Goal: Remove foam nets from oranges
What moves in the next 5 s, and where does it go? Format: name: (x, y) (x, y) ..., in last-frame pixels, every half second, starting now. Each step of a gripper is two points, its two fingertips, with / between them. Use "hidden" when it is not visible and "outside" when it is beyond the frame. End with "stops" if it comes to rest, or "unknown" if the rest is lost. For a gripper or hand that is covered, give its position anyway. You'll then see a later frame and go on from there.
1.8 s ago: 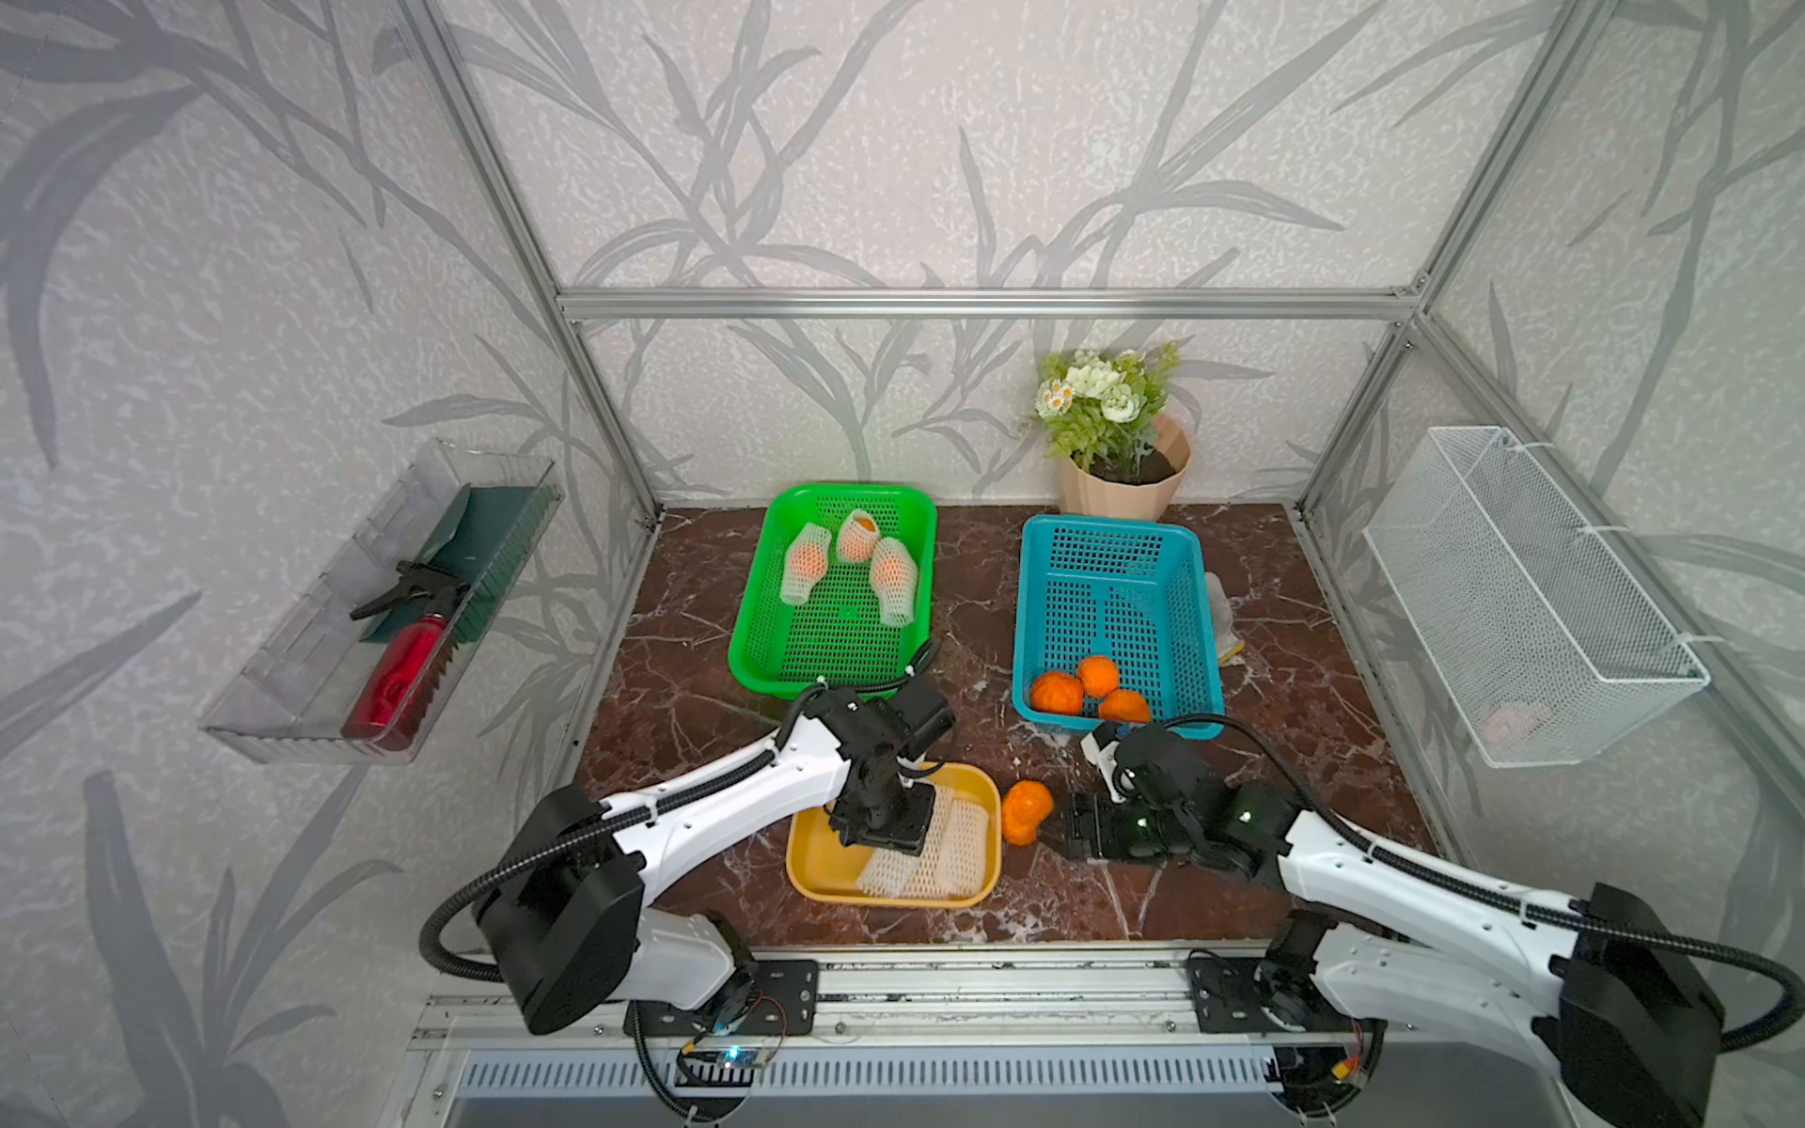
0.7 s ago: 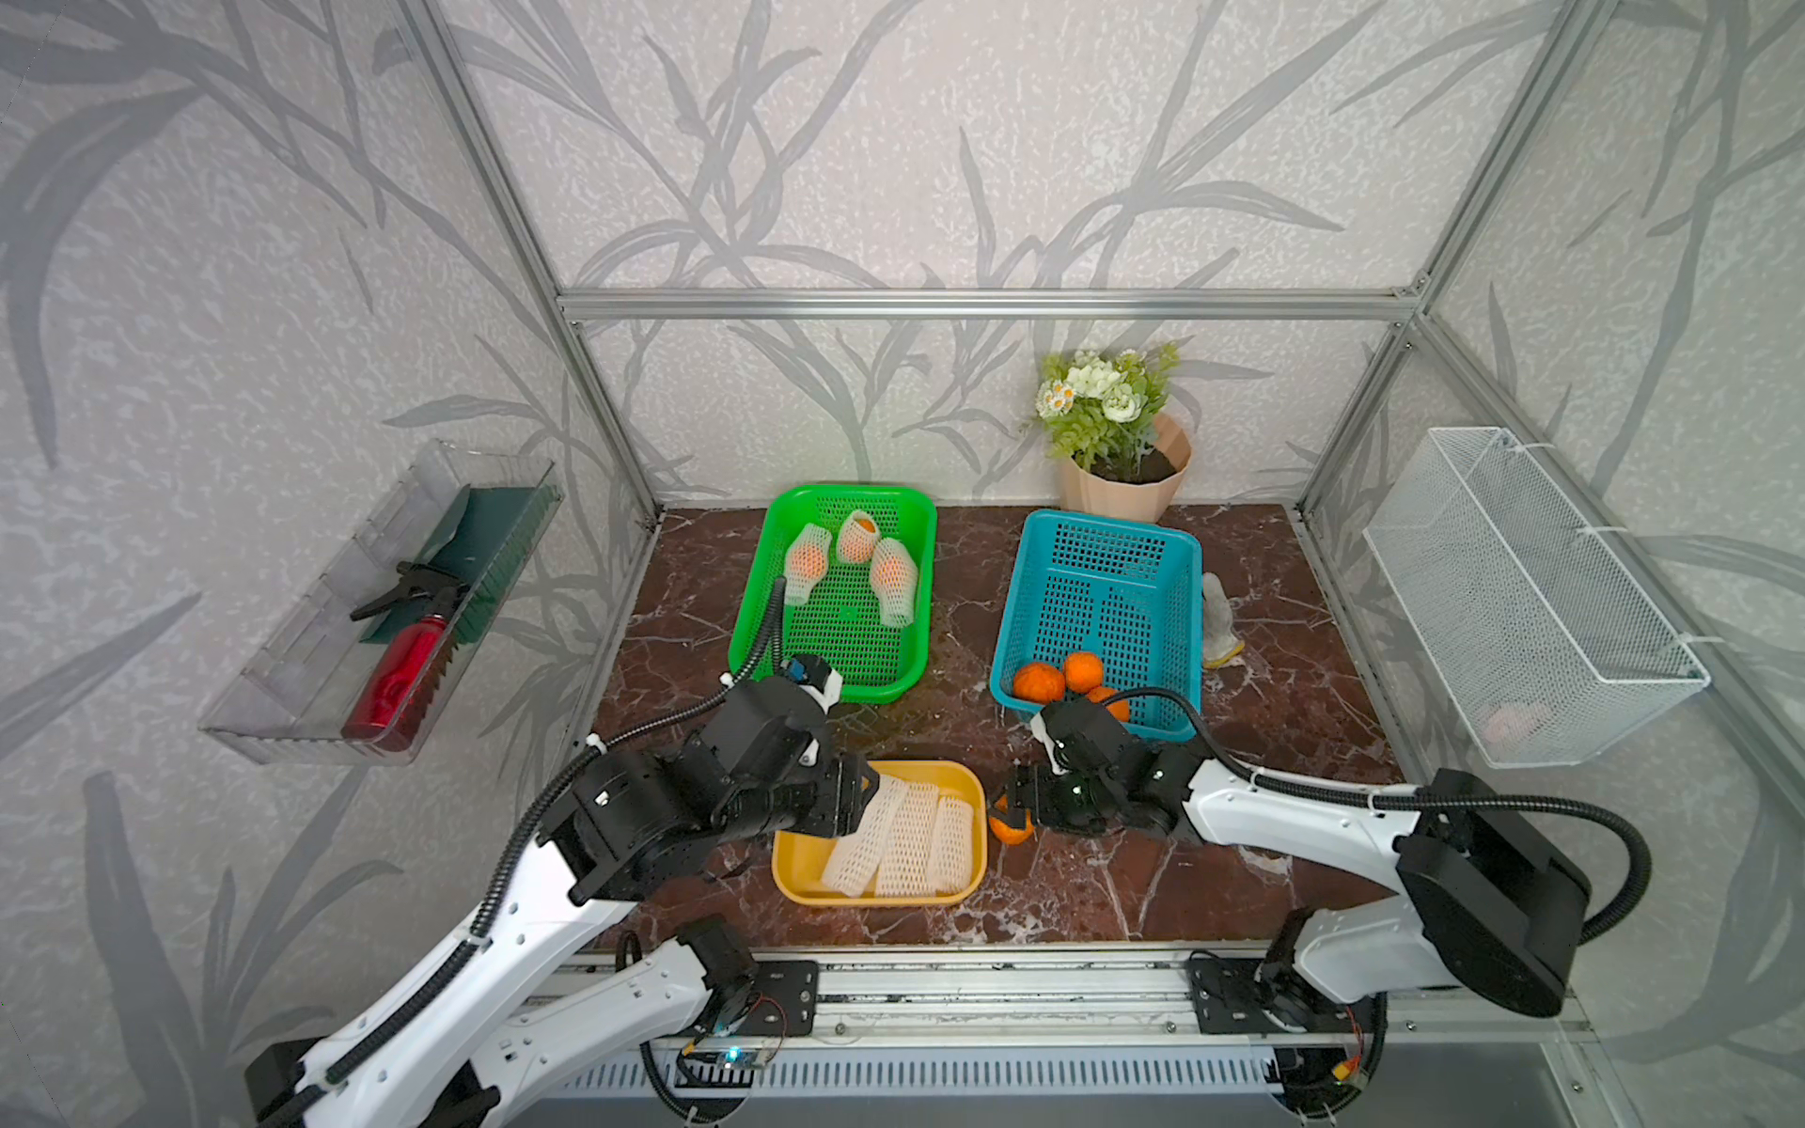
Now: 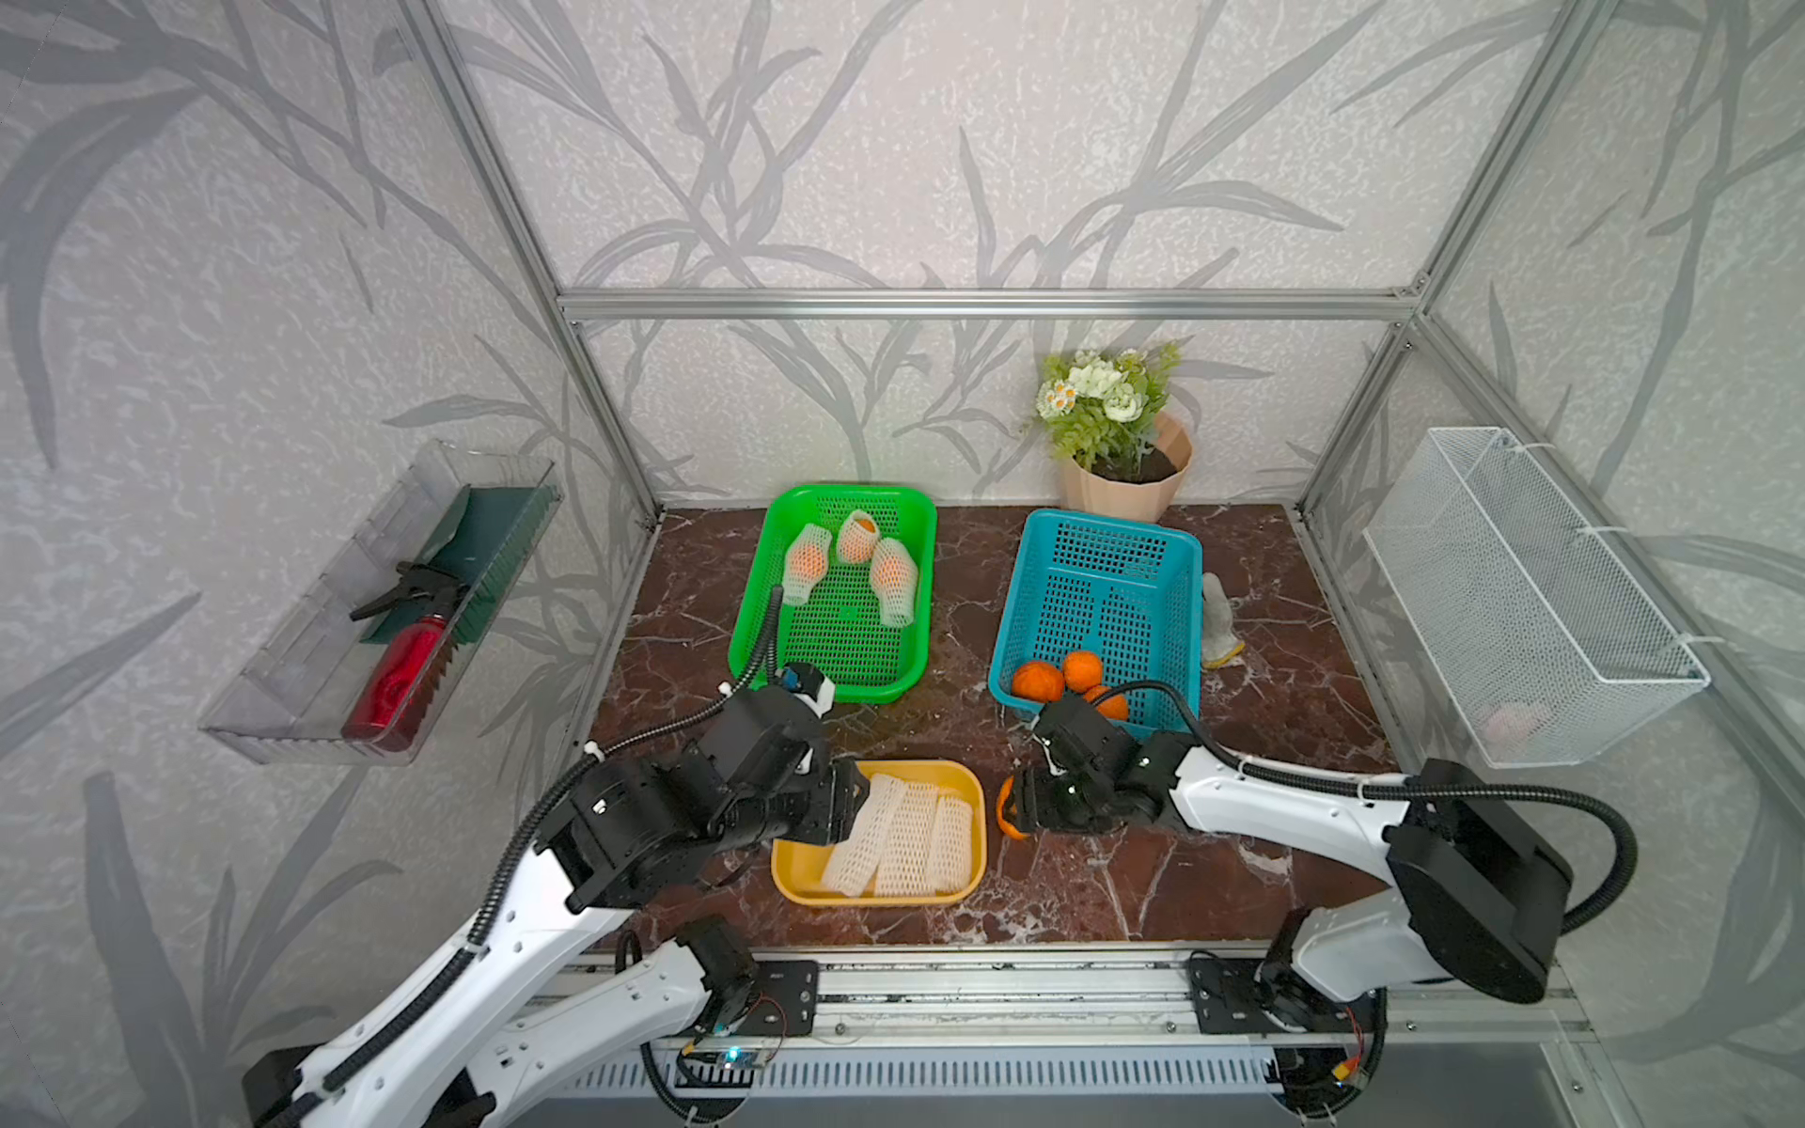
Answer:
orange: (1021, 807) (1032, 773) (1032, 773) (1030, 770) (1027, 770) (1033, 763) (1069, 753) (1111, 690) (1110, 654) (1115, 652) (1093, 634)
left gripper: (846, 829)/(857, 792) (843, 832)/(854, 795) (846, 829)/(857, 792) (839, 838)/(850, 795) (831, 845)/(844, 800) (838, 841)/(850, 796) (871, 796)/(879, 748) (900, 720)/(907, 662) (899, 639)/(901, 587) (893, 606)/(892, 563) (901, 587)/(895, 549)
right gripper: (1015, 829)/(1018, 775) (1038, 807)/(1041, 759) (1046, 812)/(1052, 770) (1028, 810)/(1047, 765) (1019, 803)/(1046, 762) (1025, 794)/(1058, 755) (1059, 782)/(1094, 743) (1097, 712)/(1130, 682) (1097, 672)/(1113, 634) (1099, 675)/(1106, 634) (1110, 680)/(1115, 643)

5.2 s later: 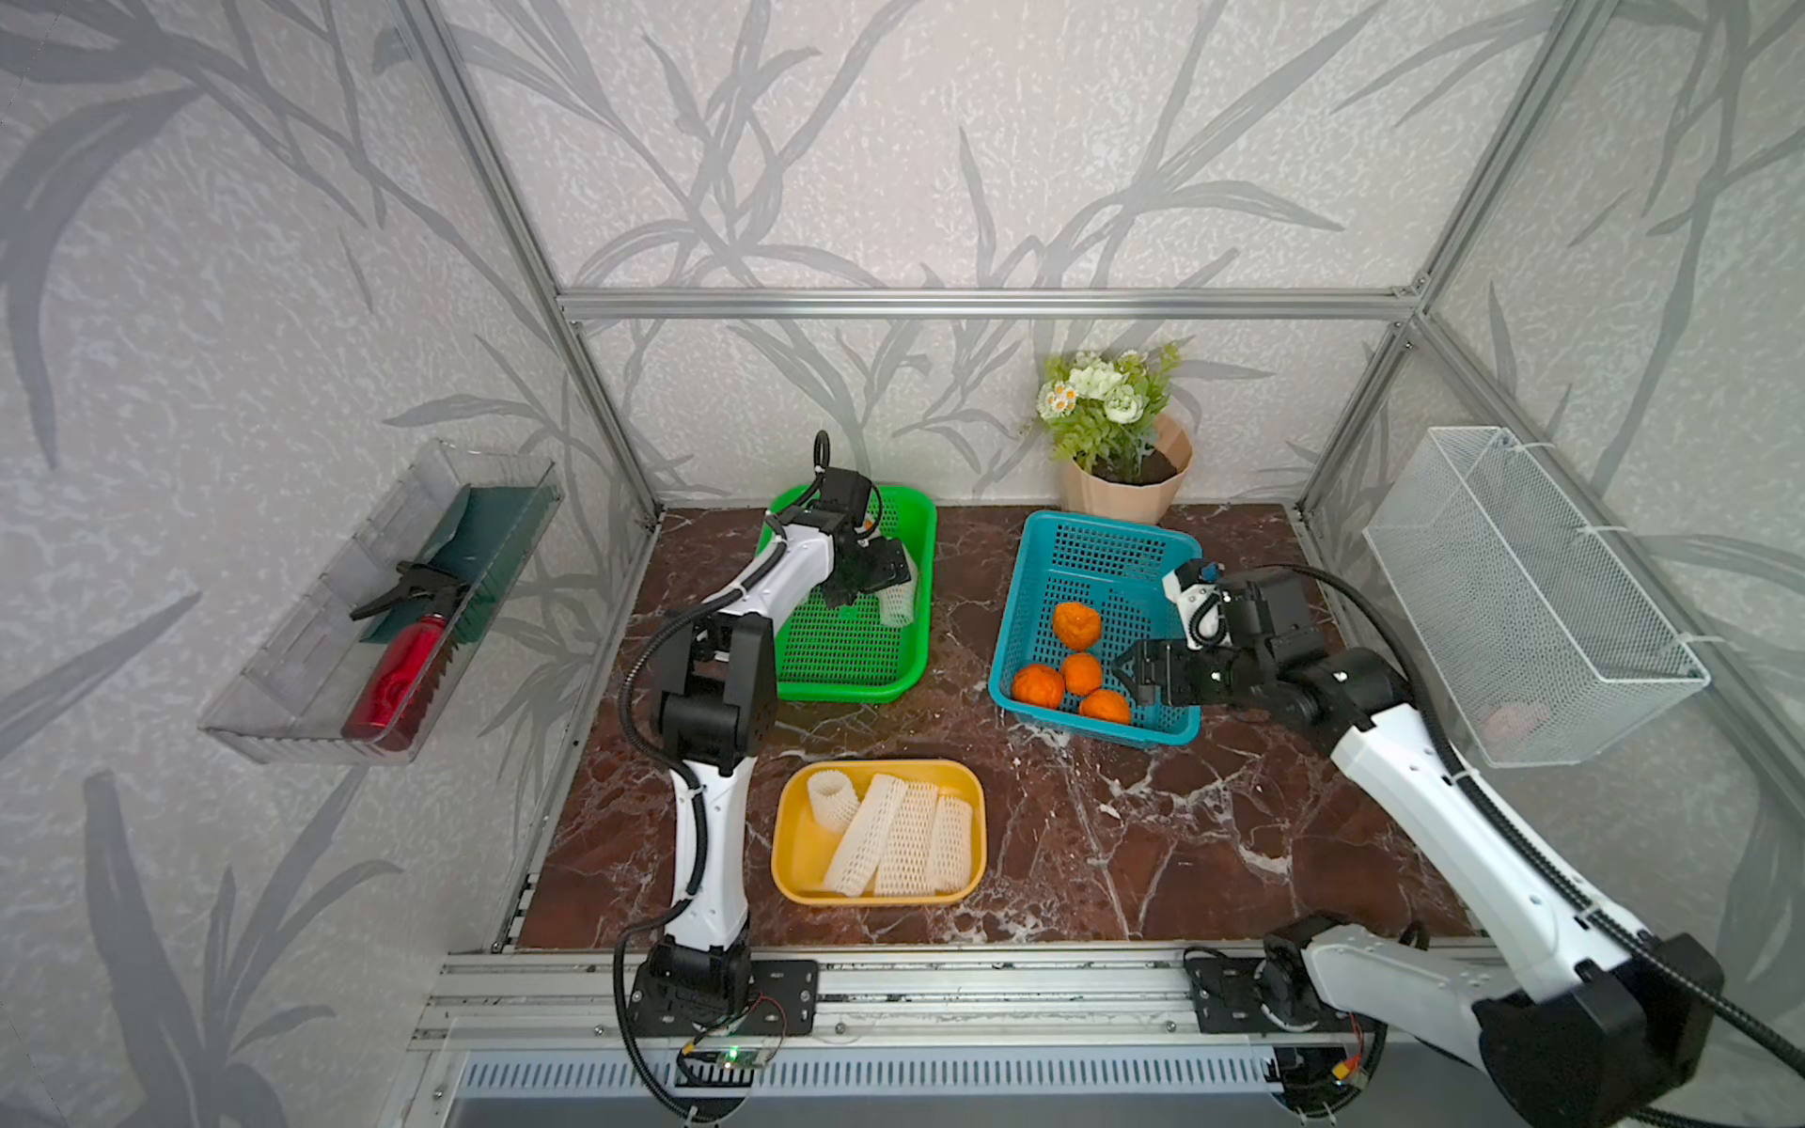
orange: (891, 570) (886, 564) (881, 569) (875, 572) (877, 572) (877, 570) (877, 571) (877, 573) (905, 605) (1027, 739) (1074, 811)
white foam net: (894, 581) (891, 570) (884, 577) (877, 584) (880, 584) (881, 581) (883, 584) (883, 587) (909, 622) (1025, 765) (1074, 837)
left gripper: (908, 584)/(900, 547) (891, 578)/(891, 544) (882, 587)/(879, 551) (870, 603)/(867, 564) (881, 593)/(878, 558) (889, 572)/(895, 556) (890, 572)/(895, 558) (889, 574)/(895, 560) (921, 602)/(926, 587) (1047, 748)/(1052, 729) (1094, 822)/(1097, 805)
right gripper: (1117, 682)/(1123, 649) (1131, 711)/(1134, 674) (1136, 720)/(1138, 686) (1136, 730)/(1139, 697) (1131, 731)/(1134, 697) (1134, 733)/(1137, 699) (1131, 733)/(1134, 699) (1126, 735)/(1129, 701) (1121, 756)/(1126, 722) (1132, 826)/(1139, 792) (1109, 881)/(1122, 847)

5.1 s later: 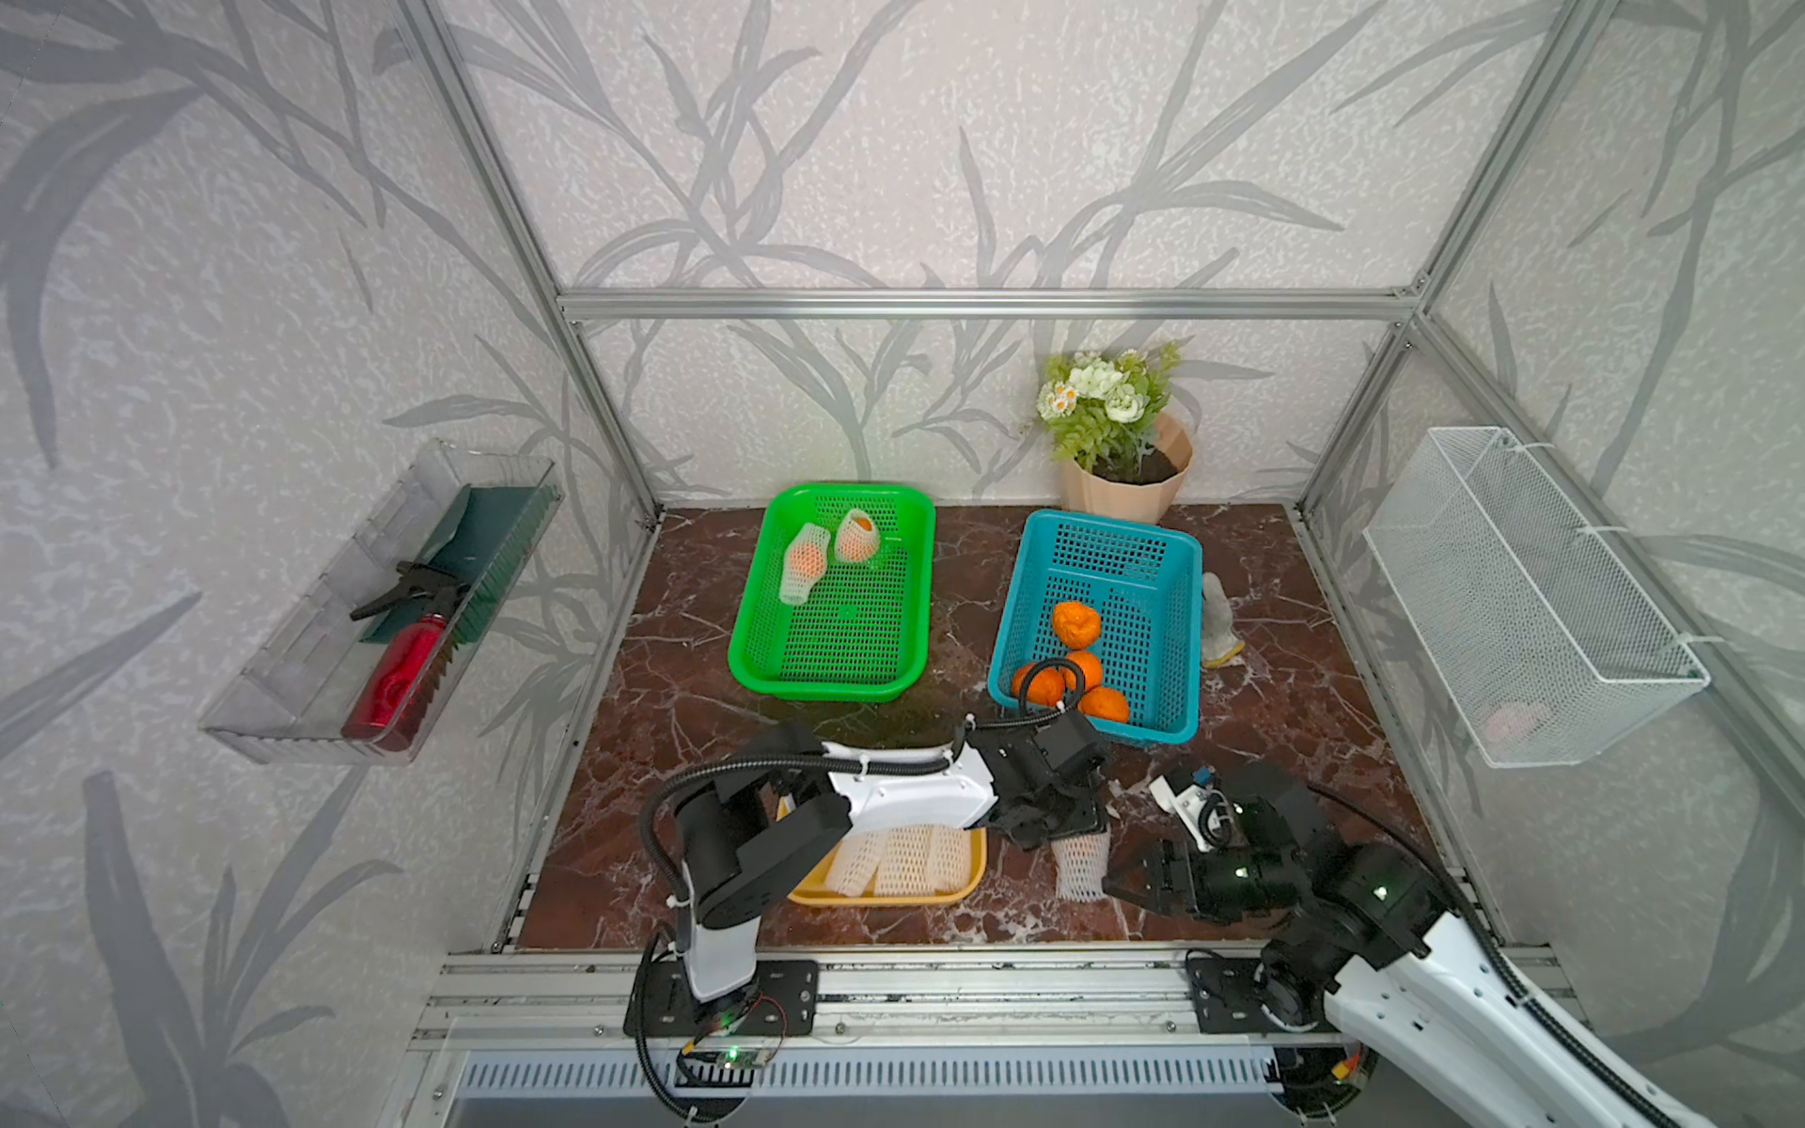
left gripper: (1100, 832)/(1103, 815) (1108, 840)/(1111, 823) (1111, 830)/(1114, 810) (1088, 819)/(1096, 775) (1081, 915)/(1076, 870) (1083, 891)/(1075, 861) (1089, 871)/(1082, 846) (1087, 857)/(1086, 832) (1080, 831)/(1089, 809) (1080, 819)/(1094, 799) (1078, 815)/(1092, 794)
right gripper: (1106, 888)/(1120, 854) (1087, 875)/(1101, 847) (1091, 866)/(1102, 843) (1084, 853)/(1095, 838) (1093, 849)/(1102, 832) (1097, 846)/(1105, 829) (1103, 836)/(1111, 821) (1109, 824)/(1117, 807) (1096, 832)/(1107, 810) (1078, 858)/(1099, 829) (1075, 835)/(1093, 814)

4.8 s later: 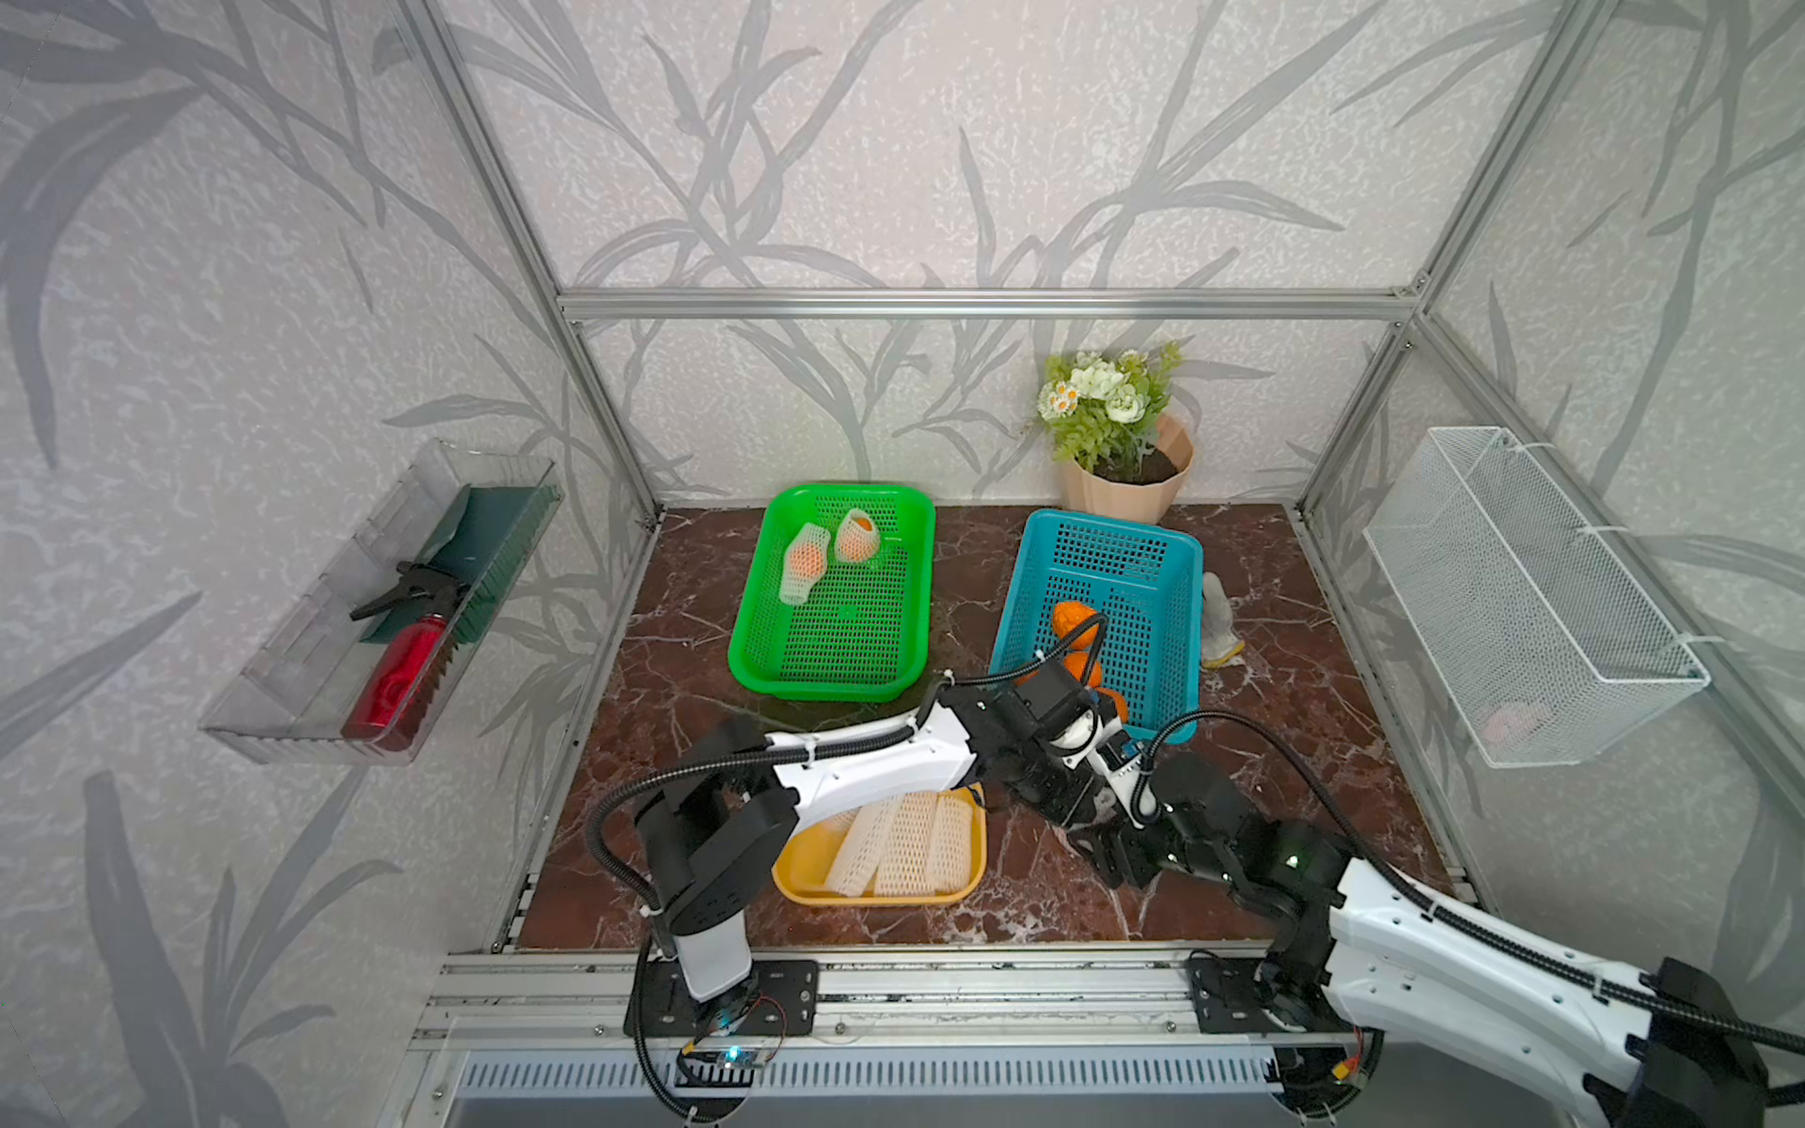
white foam net: (1083, 818) (1077, 823) (1086, 801) (1073, 775) (1049, 784) (1048, 792) (1038, 788) (998, 783) (925, 793) (915, 809) (931, 804)
left gripper: (1080, 821)/(1094, 801) (1075, 804)/(1089, 781) (1039, 785)/(1051, 741) (1002, 800)/(1015, 752) (1002, 819)/(1023, 775) (1013, 819)/(1035, 781) (1013, 812)/(1029, 789) (986, 803)/(989, 790) (913, 828)/(919, 808) (909, 848)/(917, 824) (918, 834)/(927, 791)
right gripper: (1069, 843)/(1091, 818) (1086, 818)/(1097, 807) (1087, 796)/(1097, 785) (1069, 774)/(1077, 763) (1041, 780)/(1047, 768) (1037, 786)/(1042, 774) (1035, 785)/(1041, 769) (1050, 798)/(1058, 771) (1072, 834)/(1079, 789) (1061, 843)/(1072, 798) (1063, 846)/(1069, 798)

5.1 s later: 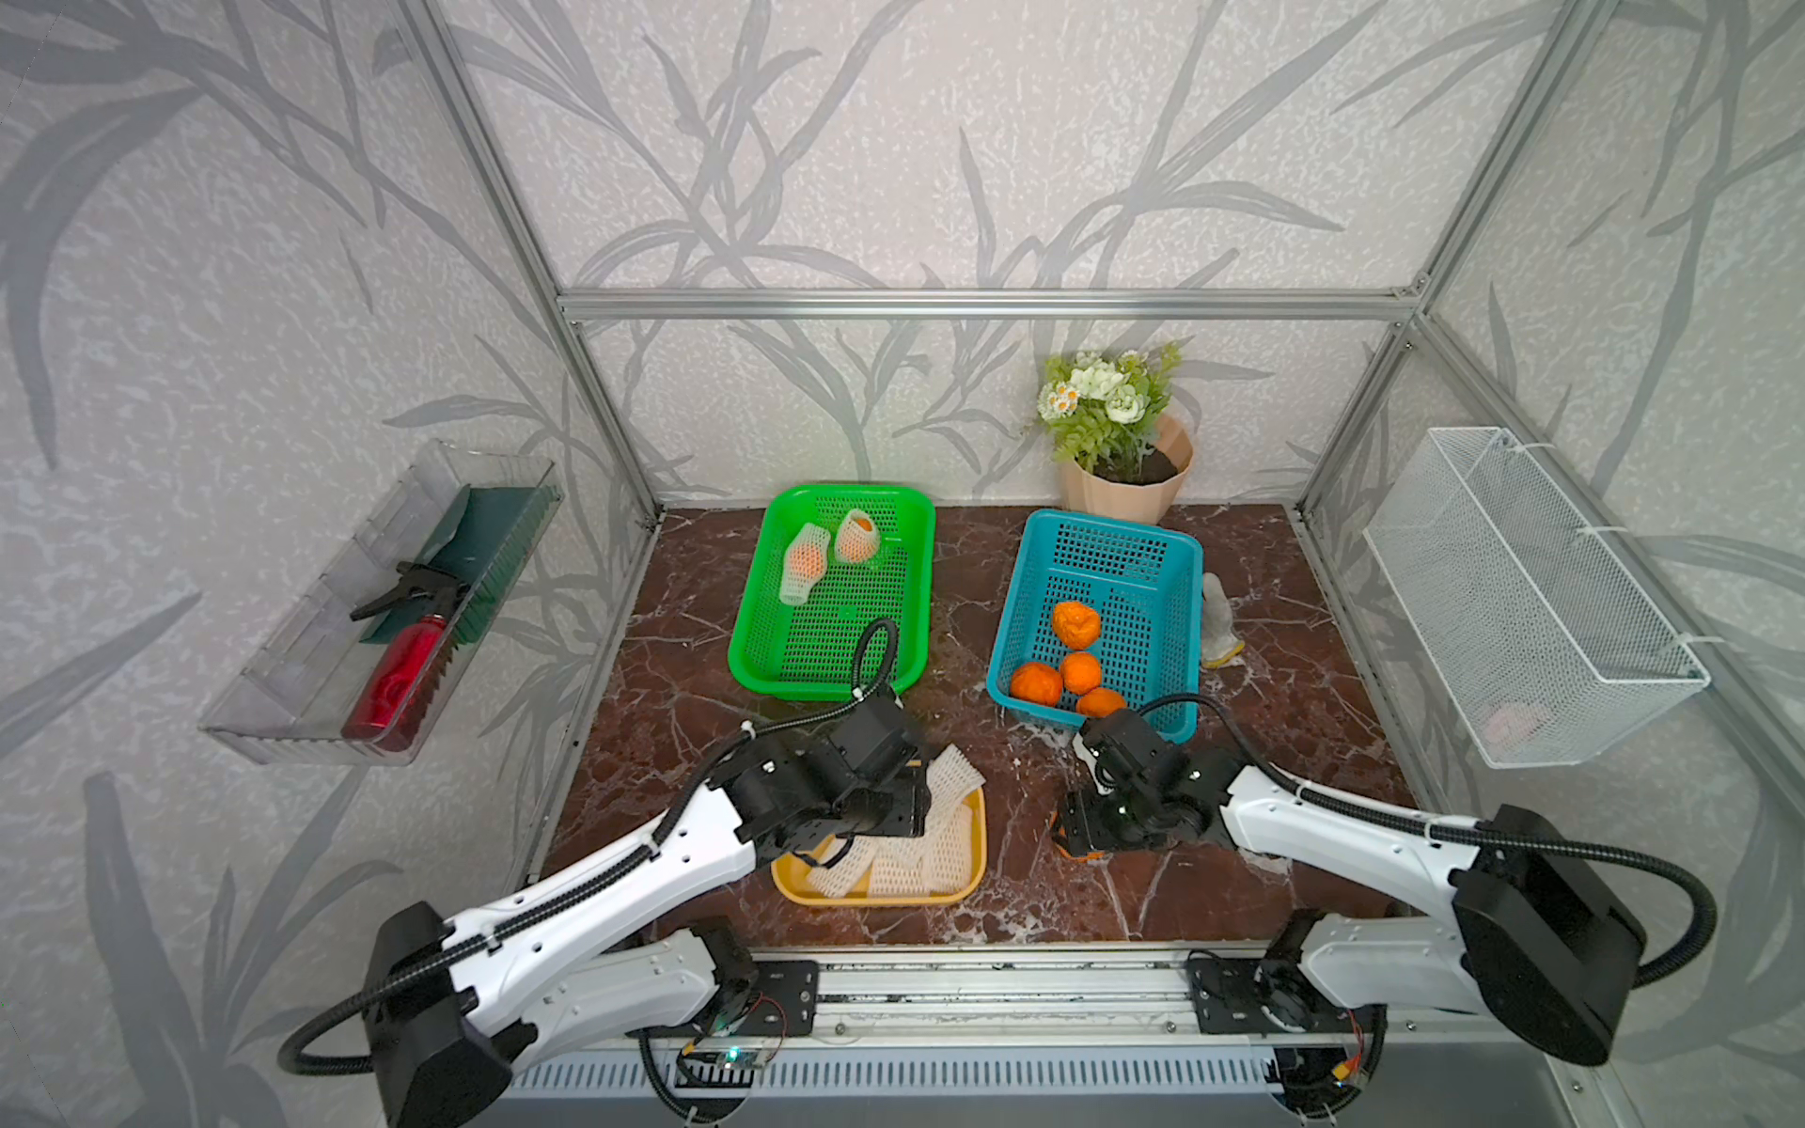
orange: (1080, 823) (1098, 776) (1116, 728) (1120, 706) (1123, 686) (1126, 674) stops
left gripper: (919, 832)/(928, 787) (911, 779)/(918, 725) (903, 726)/(909, 664) (901, 702)/(905, 641) (900, 681)/(902, 621) (896, 638)/(893, 586) (890, 580)/(885, 541) (899, 557)/(897, 518) (894, 548)/(894, 511) (885, 550)/(885, 516) (875, 549)/(875, 522)
right gripper: (1063, 846)/(1069, 798) (1081, 797)/(1089, 750) (1099, 748)/(1110, 703) (1098, 716)/(1107, 671) (1096, 686)/(1103, 641) (1096, 668)/(1099, 624) (1087, 705)/(1092, 668) (1092, 723)/(1098, 687) (1099, 735)/(1105, 701) stops

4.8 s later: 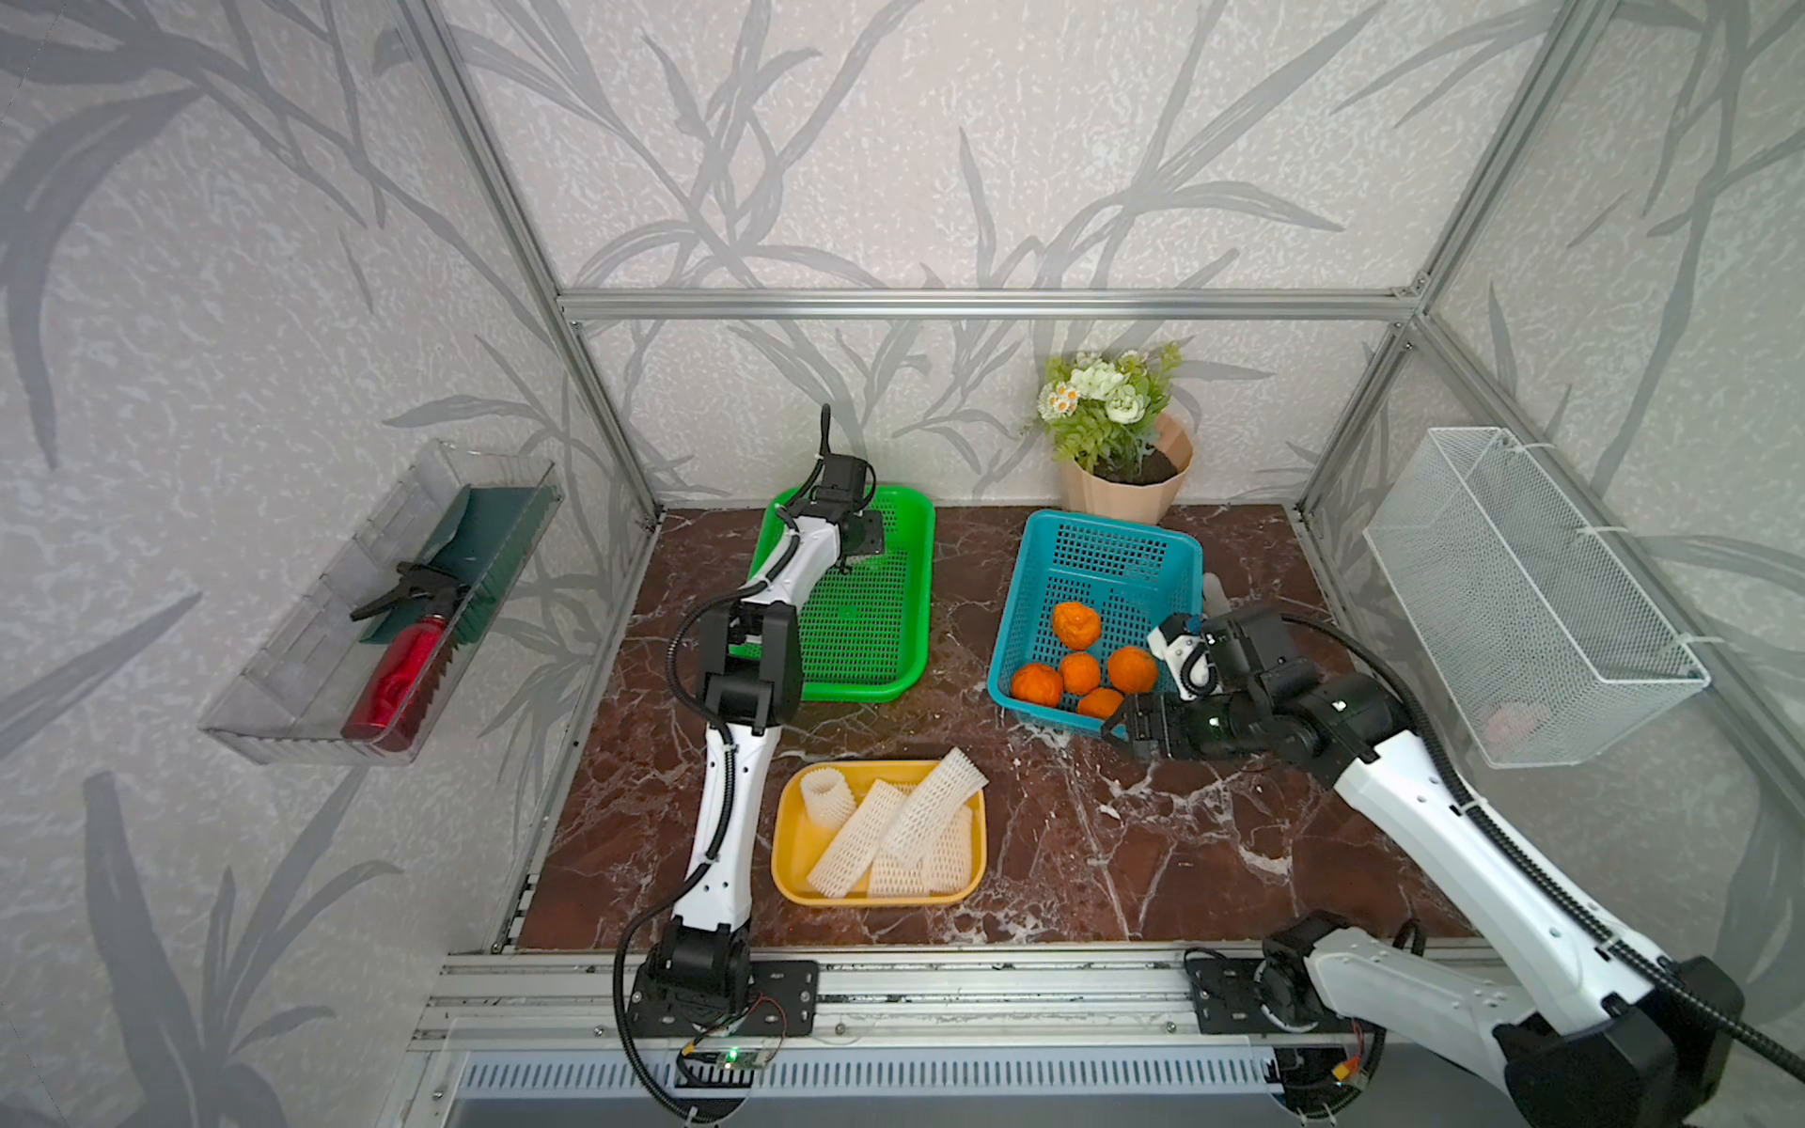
orange in white foam net: (854, 539) (849, 541) (937, 615) (1025, 689) (1111, 770) (1120, 798) (1117, 823) (1115, 830) stops
left gripper: (877, 550)/(877, 522) (871, 547)/(871, 522) (954, 631)/(958, 607) (1036, 714)/(1045, 693) (1117, 798)/(1125, 778) (1125, 826)/(1134, 804) (1128, 843)/(1137, 821) (1125, 848)/(1135, 826) (1123, 850)/(1134, 826) (1123, 844)/(1136, 817) (1086, 818)/(1105, 783)
right gripper: (1106, 742)/(1111, 708) (1103, 742)/(1108, 708) (1114, 746)/(1119, 713) (1124, 750)/(1130, 719) (1128, 770)/(1137, 744) (1128, 804)/(1137, 778) (1131, 823)/(1137, 795) (1127, 823)/(1133, 795) (1129, 819)/(1136, 790) (1140, 809)/(1148, 778) (1145, 795)/(1153, 762)

